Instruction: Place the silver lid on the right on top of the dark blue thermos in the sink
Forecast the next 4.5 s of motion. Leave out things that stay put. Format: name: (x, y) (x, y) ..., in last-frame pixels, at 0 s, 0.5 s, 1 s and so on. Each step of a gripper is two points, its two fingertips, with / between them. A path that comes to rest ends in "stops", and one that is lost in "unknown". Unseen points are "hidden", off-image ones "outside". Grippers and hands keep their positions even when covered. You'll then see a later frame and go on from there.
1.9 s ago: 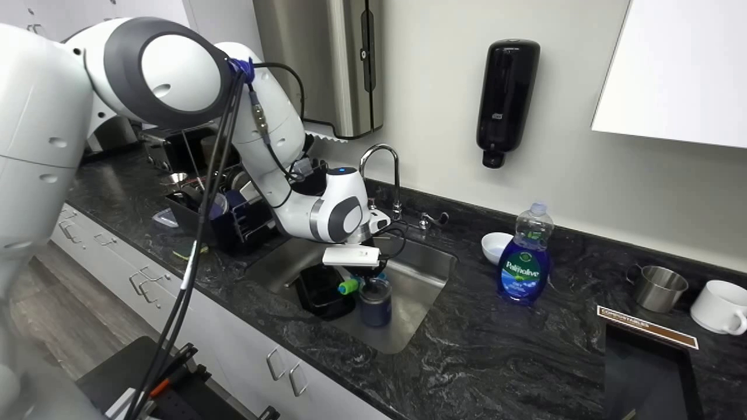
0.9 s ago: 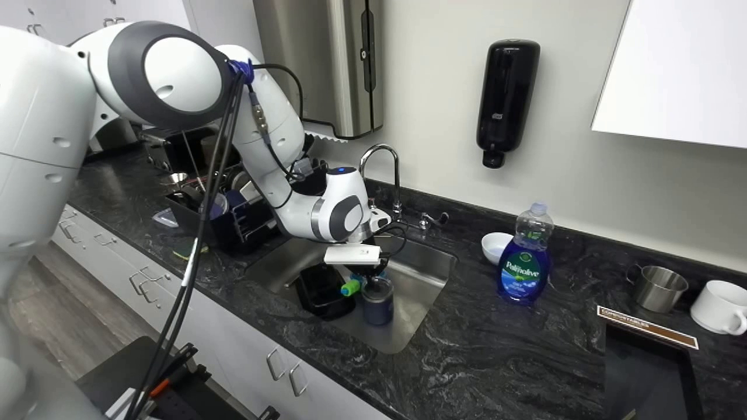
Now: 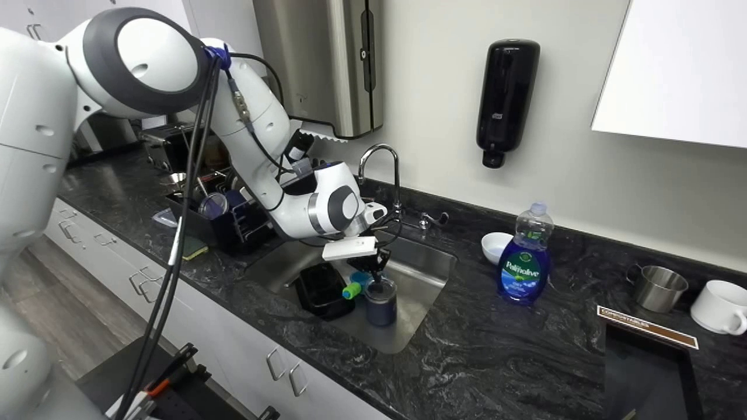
gripper: (379, 282)/(379, 282) (377, 271)/(377, 271) (360, 269)/(360, 269) (335, 261)/(335, 261) (326, 250)/(326, 250) (322, 251)/(315, 249) (322, 251)/(315, 249) (329, 249)/(313, 243) (347, 227)/(319, 219) (360, 226)/(329, 222)

